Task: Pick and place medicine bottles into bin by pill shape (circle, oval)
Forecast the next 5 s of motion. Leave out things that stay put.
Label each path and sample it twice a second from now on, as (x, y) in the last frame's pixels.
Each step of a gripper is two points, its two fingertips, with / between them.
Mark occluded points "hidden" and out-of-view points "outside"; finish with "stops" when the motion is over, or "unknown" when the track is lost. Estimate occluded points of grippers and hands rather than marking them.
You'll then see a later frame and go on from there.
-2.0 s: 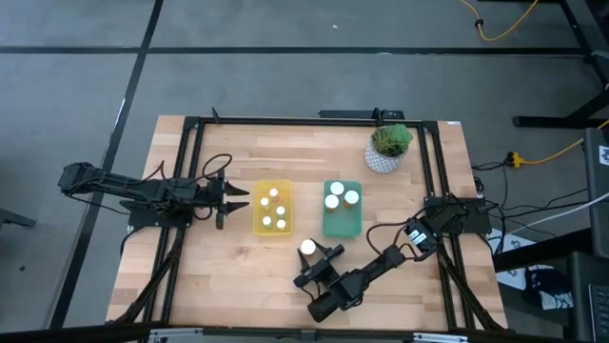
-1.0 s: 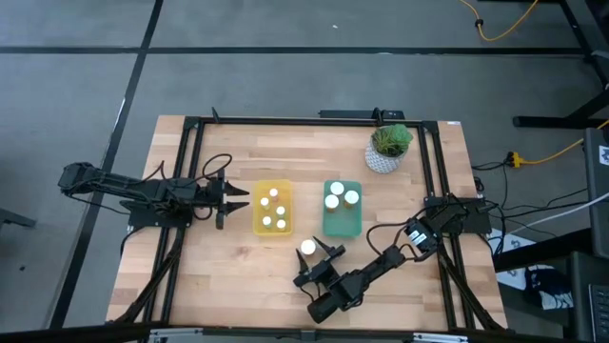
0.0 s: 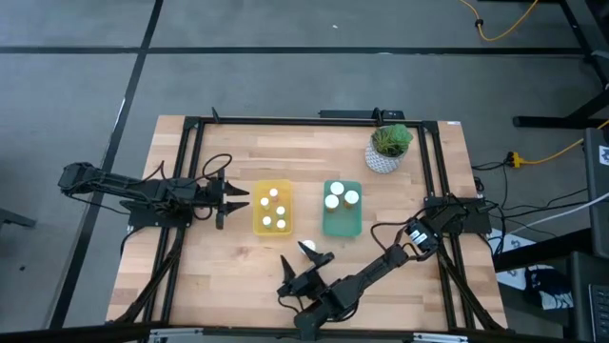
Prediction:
robot's right gripper: (282, 254)/(299, 241) (278, 258)/(297, 242) (276, 219)/(300, 204) (248, 202)/(262, 180) (295, 215)/(306, 193) (316, 228)/(325, 204) (322, 240)/(329, 216) (318, 249)/(319, 224) (320, 250)/(320, 227) (317, 255)/(315, 233) (314, 258)/(312, 237)

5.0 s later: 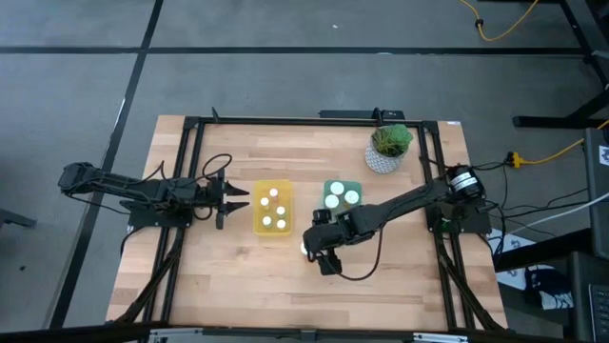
white-capped medicine bottle: (308, 249) hidden hidden hidden hidden hidden (342, 228) hidden hidden hidden hidden
robot's right gripper: (314, 258)/(312, 237) (313, 260)/(310, 239) (308, 261)/(305, 241) (306, 259)/(304, 238) (305, 255)/(304, 242) (305, 248)/(306, 234) (335, 231)/(340, 218) (339, 223)/(344, 211) (337, 226)/(341, 214) stops

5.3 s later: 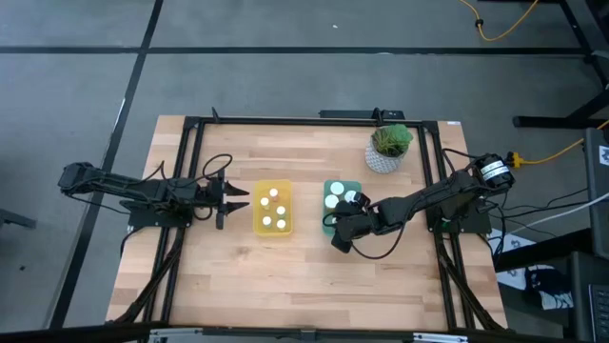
robot's right gripper: (333, 227)/(339, 214) (333, 229)/(340, 215) (331, 228)/(340, 212) (326, 225)/(333, 207) (326, 230)/(331, 211) (331, 243)/(330, 222) (355, 231)/(348, 207) (396, 231)/(384, 208) (411, 236)/(397, 215) (407, 239)/(393, 218) (407, 239)/(393, 218)

